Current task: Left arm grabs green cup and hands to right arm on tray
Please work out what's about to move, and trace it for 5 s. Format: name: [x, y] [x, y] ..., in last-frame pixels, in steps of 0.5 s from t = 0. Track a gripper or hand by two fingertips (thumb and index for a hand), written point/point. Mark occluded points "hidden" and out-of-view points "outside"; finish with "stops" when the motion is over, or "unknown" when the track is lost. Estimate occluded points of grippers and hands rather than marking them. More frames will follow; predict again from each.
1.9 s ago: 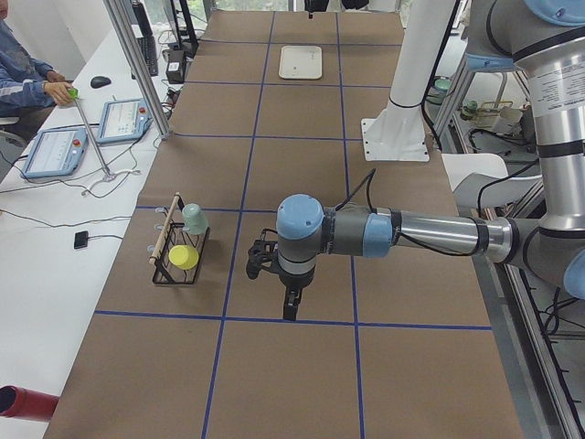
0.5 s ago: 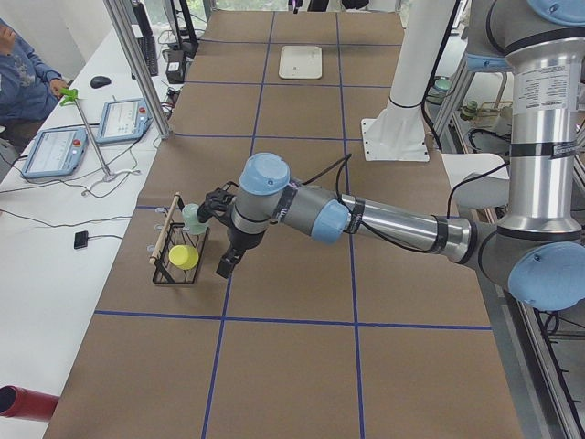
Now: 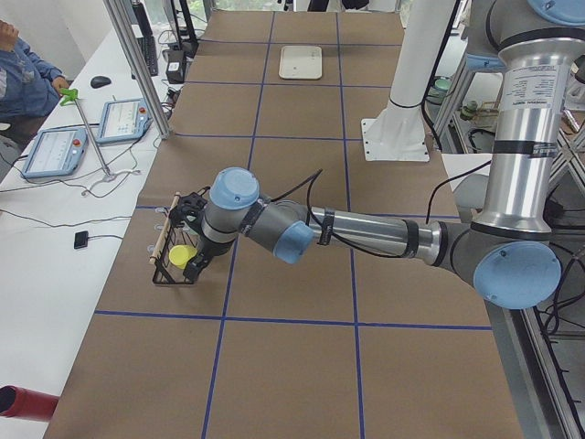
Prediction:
human hand on the left: [11, 27]/[16, 30] [10, 27]/[16, 30] [10, 27]/[15, 31] [9, 28]/[15, 31] [9, 29]/[15, 32] [10, 31]/[17, 35] [11, 31]/[17, 36] [11, 30]/[17, 35] [12, 33]/[18, 38] outside [0, 32]/[4, 36]
robot's left gripper: [187, 272]/[210, 248] [184, 223]/[201, 200] [188, 206]/[202, 185] [186, 213]/[200, 193] [186, 220]/[199, 201] [189, 221]/[203, 202] [190, 223]/[203, 205] [188, 225]/[201, 207] [187, 223]/[199, 206] [188, 220]/[197, 208] [182, 215]/[192, 202]

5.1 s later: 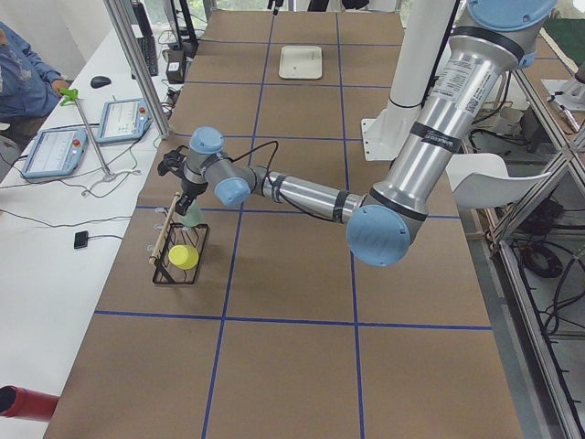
pale green cup: [190, 212] [193, 197] [206, 170] [224, 137] [242, 105] [257, 85] hidden hidden hidden hidden hidden
human hand on the left: [0, 32]/[4, 36] [3, 31]/[7, 36] outside outside outside outside outside [4, 124]/[8, 127] [12, 121]/[18, 125] [23, 117]/[31, 122] [22, 119]/[29, 125]
robot's left gripper: [182, 213]/[191, 200] [182, 202]/[192, 187] [193, 173]/[202, 156] [215, 140]/[220, 121] [243, 115]/[246, 96] [263, 92]/[264, 72] [274, 70]/[274, 50] [283, 57]/[283, 36] [289, 44]/[288, 23] [296, 37]/[295, 16] [297, 36]/[297, 15]
robot's right gripper: [272, 8]/[266, 3] [272, 8]/[266, 3] [271, 7]/[266, 2] [270, 5]/[267, 3] [272, 1]/[270, 5] outside/[268, 7] [280, 0]/[276, 20] [293, 1]/[289, 27] outside/[294, 27] outside/[295, 24] outside/[296, 19]

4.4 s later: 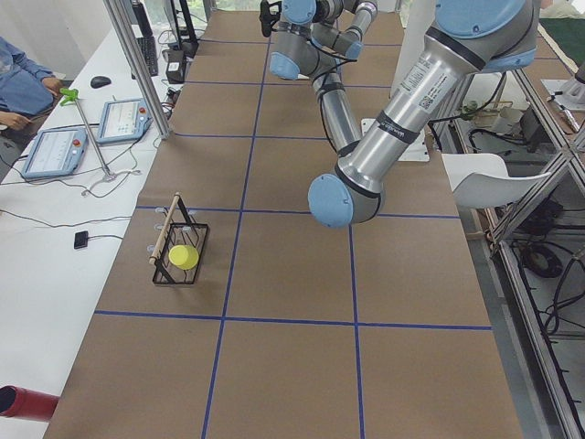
pale green cup: hidden hidden hidden hidden hidden hidden hidden hidden hidden [262, 30] [275, 20]
robot's left gripper: [295, 38]/[294, 17] [297, 36]/[296, 15] [298, 35]/[298, 14] [299, 34]/[298, 13] [299, 33]/[299, 12] [296, 35]/[296, 5] [291, 36]/[292, 5] [287, 47]/[288, 18] [277, 80]/[279, 53] [255, 122]/[261, 98] [225, 181]/[240, 161]
robot's right gripper: outside/[295, 24] outside/[296, 20] outside/[296, 17] outside/[297, 16] outside/[297, 14] [298, 5]/[298, 7] [299, 2]/[298, 4] [276, 23]/[276, 24] [256, 33]/[256, 33] [257, 26]/[257, 26] [275, 15]/[276, 15]

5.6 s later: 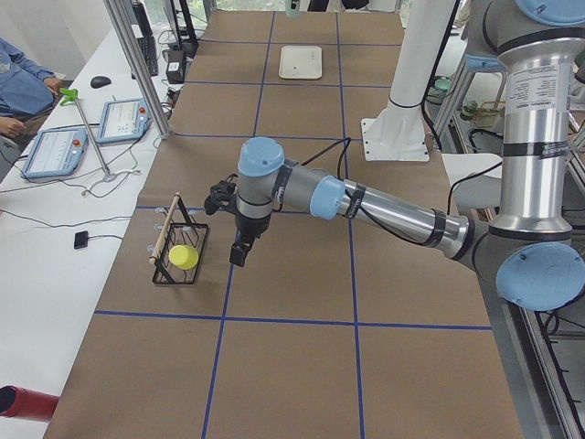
pale green cup: [292, 7] [298, 13] [303, 18] [305, 30] [303, 44] [298, 51] stops
human hand on the right: [54, 90]/[62, 91] [54, 90]/[62, 91] [54, 90]/[62, 91] [54, 90]/[62, 91] [54, 90]/[62, 91] [54, 90]/[62, 91] [54, 90]/[62, 91] [34, 61]/[40, 59] [17, 40]/[21, 36] [9, 32]/[11, 27] [2, 25]/[3, 19]
robot's left gripper: [239, 263]/[254, 237] [276, 316]/[283, 285] [301, 324]/[305, 291] [303, 323]/[307, 290] [300, 321]/[304, 288] stops
robot's right gripper: [290, 3]/[290, 2] [297, 2]/[297, 2] [301, 9]/[301, 9] [305, 28]/[305, 27] [297, 45]/[297, 44] [293, 51]/[293, 50] [293, 47]/[293, 40] [293, 21]/[291, 11] outside outside outside

